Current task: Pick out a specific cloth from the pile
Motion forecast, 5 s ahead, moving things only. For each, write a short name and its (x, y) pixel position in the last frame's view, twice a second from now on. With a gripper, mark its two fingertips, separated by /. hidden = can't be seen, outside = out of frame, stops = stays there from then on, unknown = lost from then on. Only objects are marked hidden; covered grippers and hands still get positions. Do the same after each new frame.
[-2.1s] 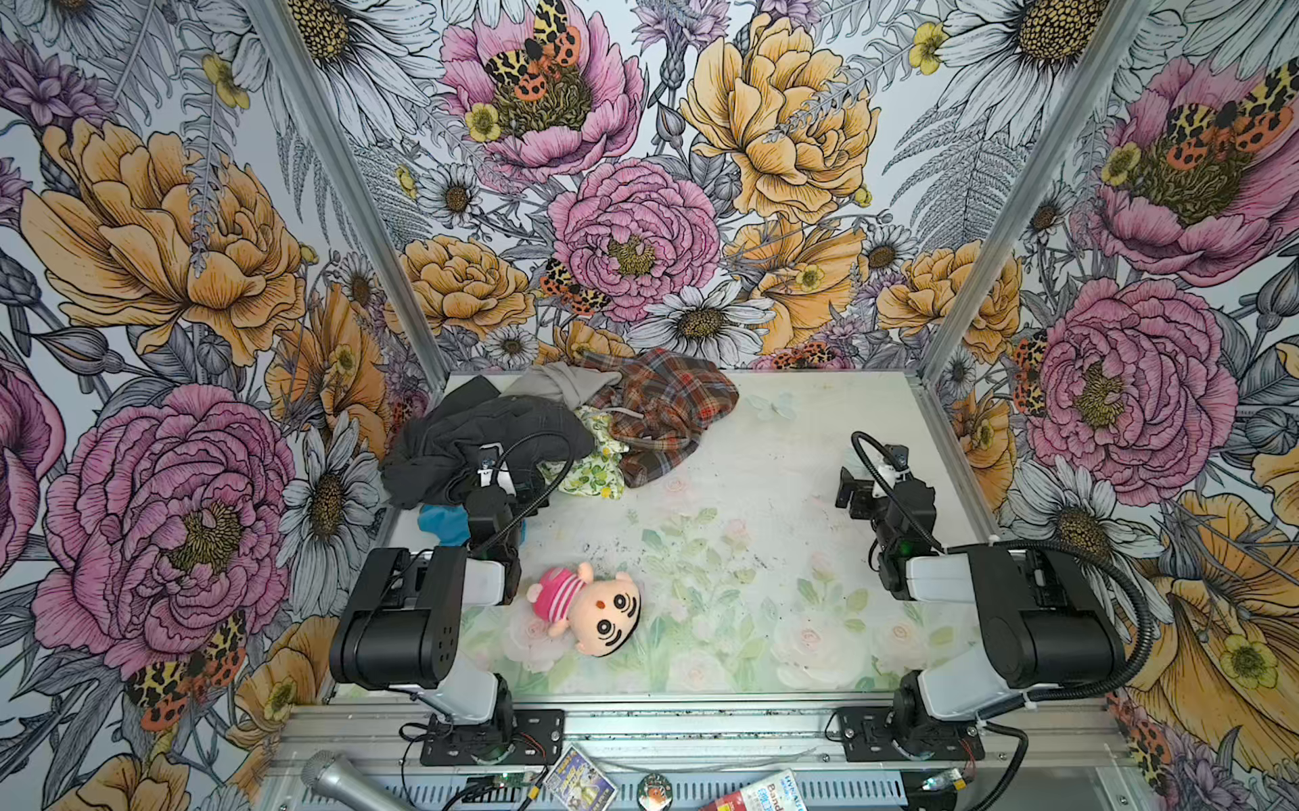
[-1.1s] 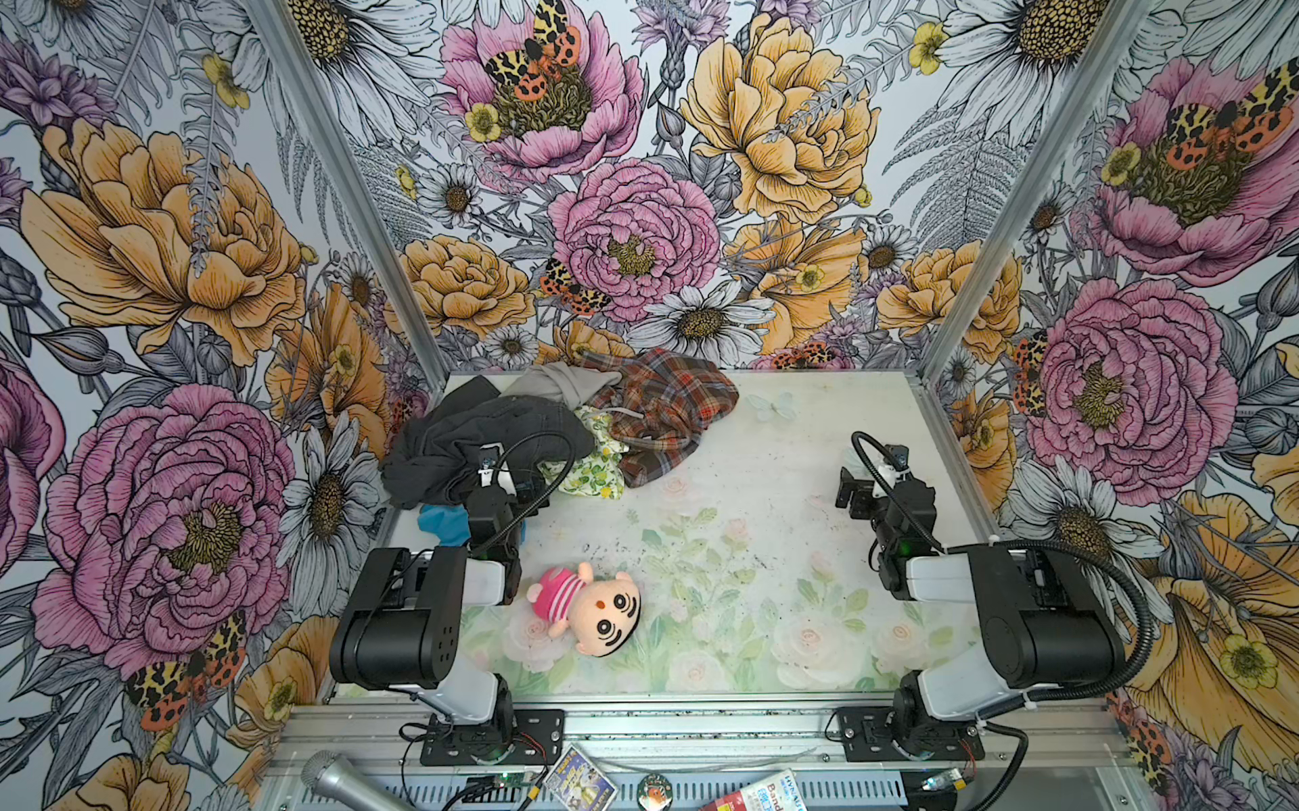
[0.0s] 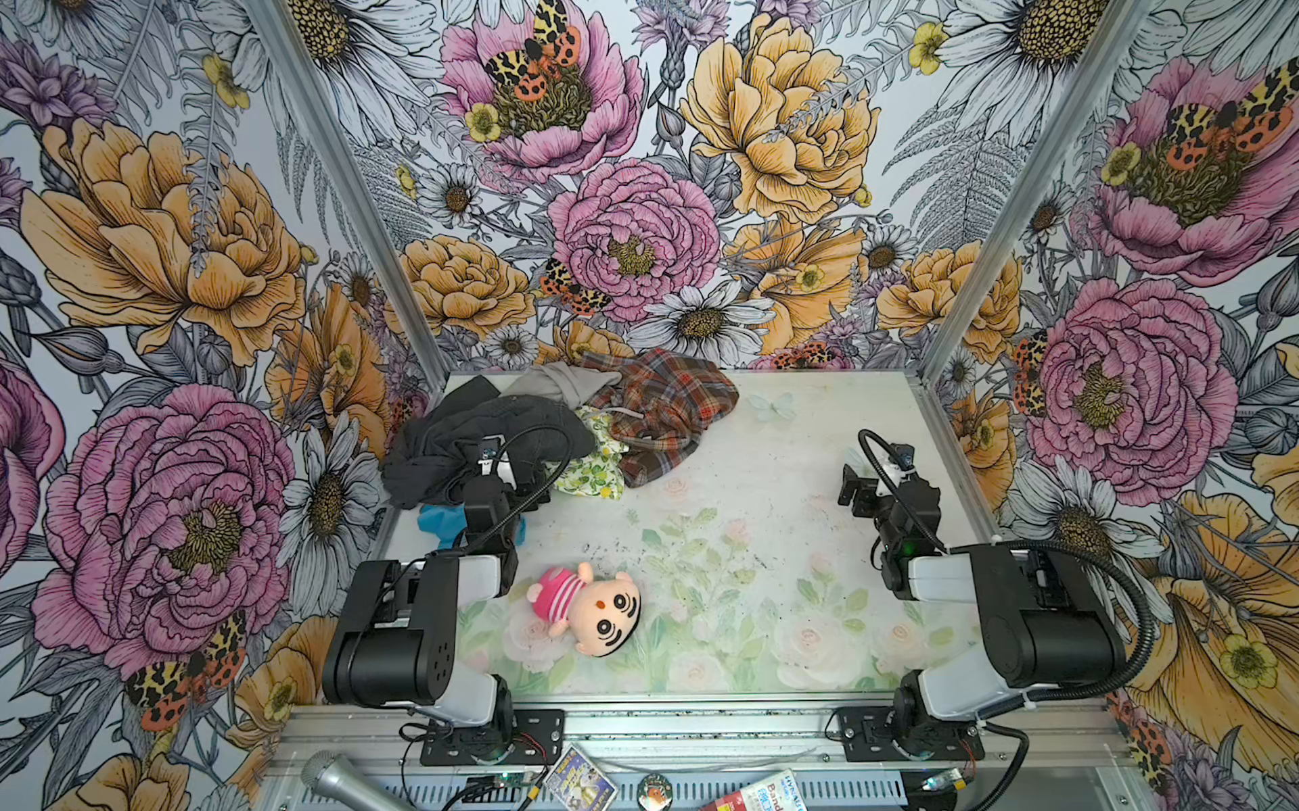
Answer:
robot's left gripper: (488, 467)/(538, 461) (478, 467)/(531, 458) (475, 473)/(528, 457) (495, 495)/(543, 472) (494, 522)/(538, 491) (479, 546)/(512, 503) (476, 556)/(495, 506) (470, 549)/(477, 501) (495, 546)/(503, 501) (502, 518)/(502, 517) (473, 516)/(473, 515)
robot's right gripper: (847, 467)/(898, 472) (848, 461)/(901, 466) (844, 443)/(901, 449) (745, 440)/(800, 436) (662, 465)/(707, 448) (640, 492)/(678, 462) (628, 518)/(658, 476) stops

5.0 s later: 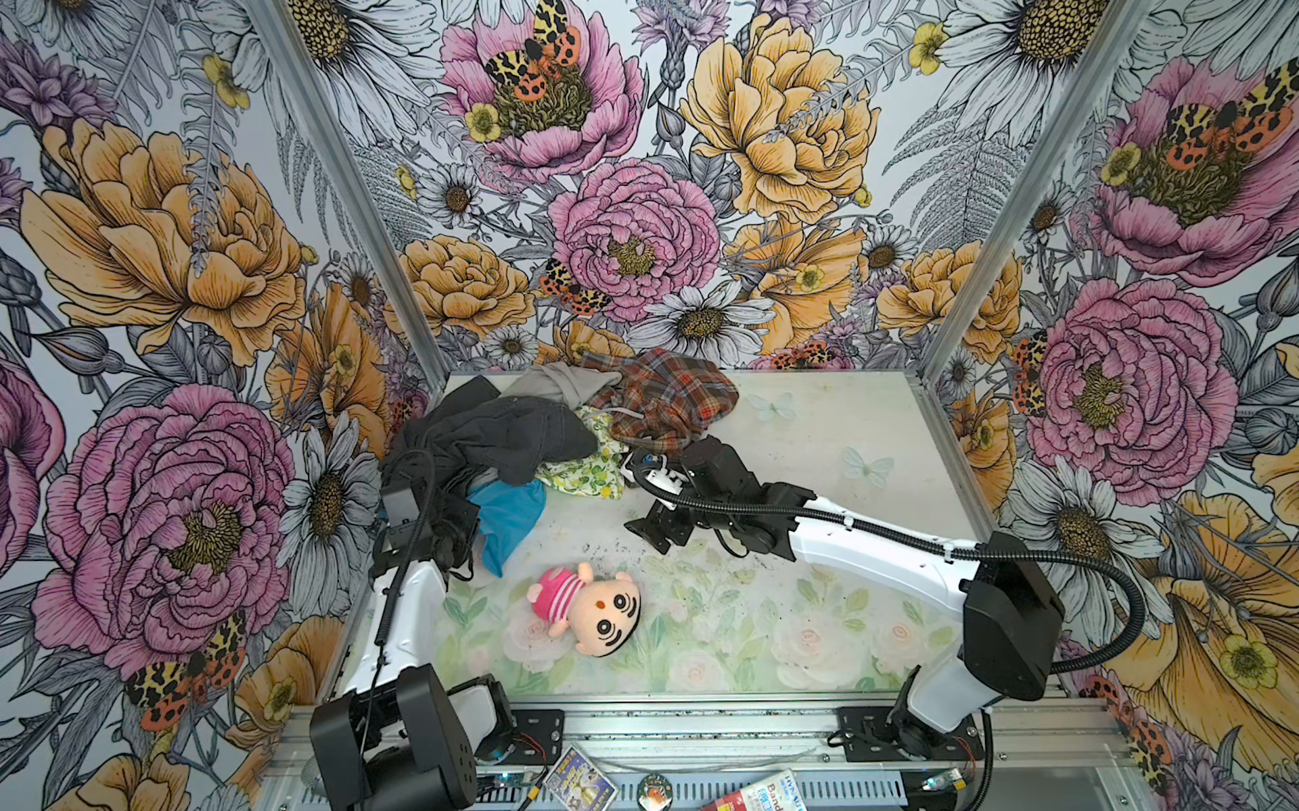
blue cloth: (495, 517) (487, 505) (481, 497) (485, 503) (516, 477) (560, 440) (598, 426) (628, 420) (644, 419) (676, 408) (729, 392)
robot's left gripper: (473, 516)/(473, 515) (457, 484)/(458, 483) (454, 455)/(455, 454) (465, 410)/(466, 409) (505, 363)/(506, 362) (562, 320)/(563, 319) (611, 305)/(612, 304) (650, 307)/(651, 307) (635, 311)/(636, 310) (617, 363)/(626, 358) (651, 393)/(691, 383)
robot's right gripper: (627, 525)/(654, 479) (627, 525)/(654, 479) (629, 522)/(656, 476) (631, 510)/(660, 465) (644, 471)/(680, 433) (648, 441)/(688, 408) (646, 437)/(686, 409) (630, 433)/(669, 411) (649, 394)/(651, 393) (692, 362)/(694, 361) (750, 346)/(752, 345)

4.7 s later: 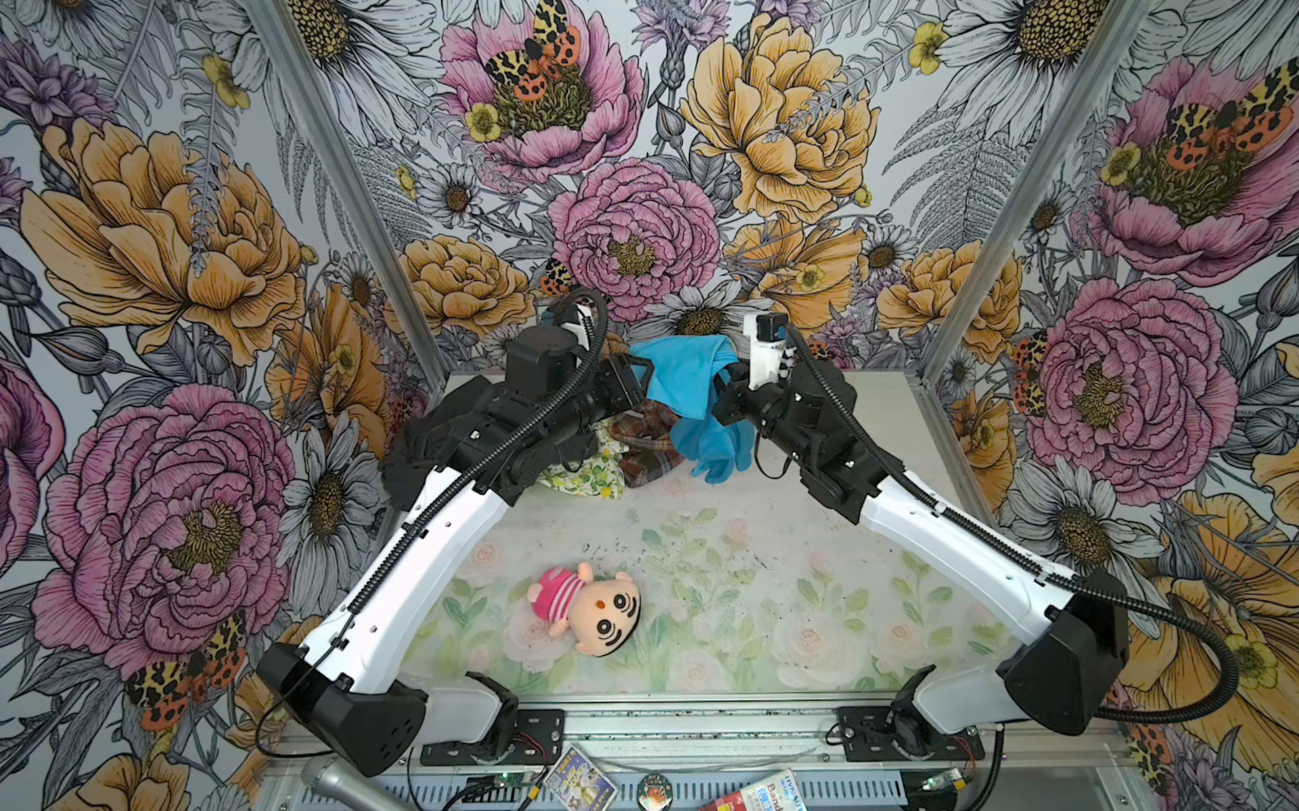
blue cloth: (696, 399) (751, 387) (820, 357) (845, 364) (859, 386) (864, 416) (866, 436) (865, 441) stops
robot's left gripper: (626, 376)/(651, 365) (661, 401)/(707, 394) (682, 403)/(733, 404) (684, 385)/(733, 386) (672, 370)/(721, 368) (661, 376)/(708, 374) (650, 394)/(697, 391) (620, 422)/(671, 417) (600, 456)/(653, 450) (586, 460)/(640, 454) (590, 453)/(644, 450)
robot's right gripper: (709, 357)/(712, 357) (779, 338)/(781, 338) (852, 309)/(854, 310) (875, 316)/(877, 317) (887, 340)/(889, 341) (888, 377)/(891, 378) (875, 415)/(877, 416) (865, 442)/(867, 443) (863, 444)/(865, 445) (854, 445)/(873, 451) (849, 433)/(887, 447)

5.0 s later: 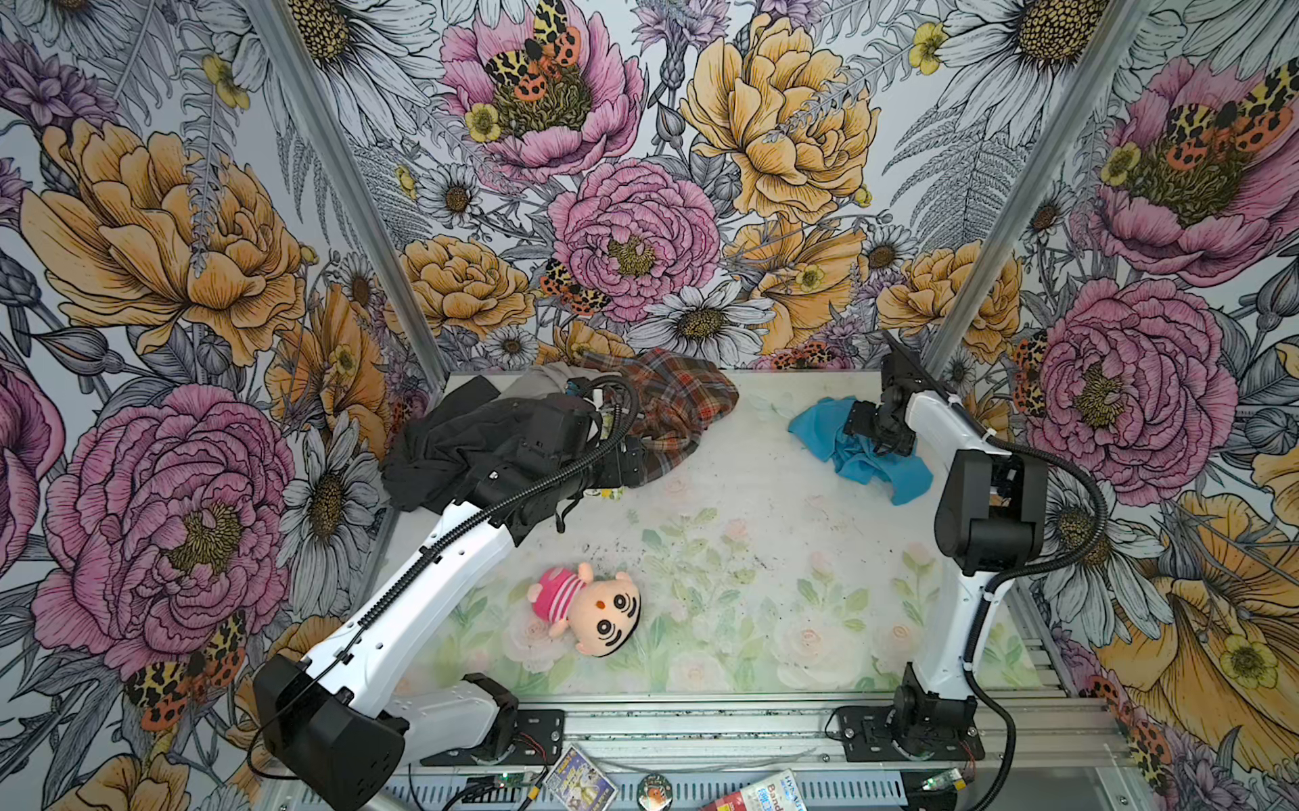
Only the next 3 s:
robot's left gripper: (590, 453)/(644, 450) (553, 454)/(607, 450) (492, 465)/(547, 455) (484, 482)/(536, 473) (484, 473)/(534, 465) stops
robot's right gripper: (849, 431)/(888, 445) (847, 418)/(891, 432) (875, 450)/(926, 462) (875, 492)/(926, 501) (862, 486)/(911, 494) (853, 472)/(906, 480) (854, 471)/(907, 480)

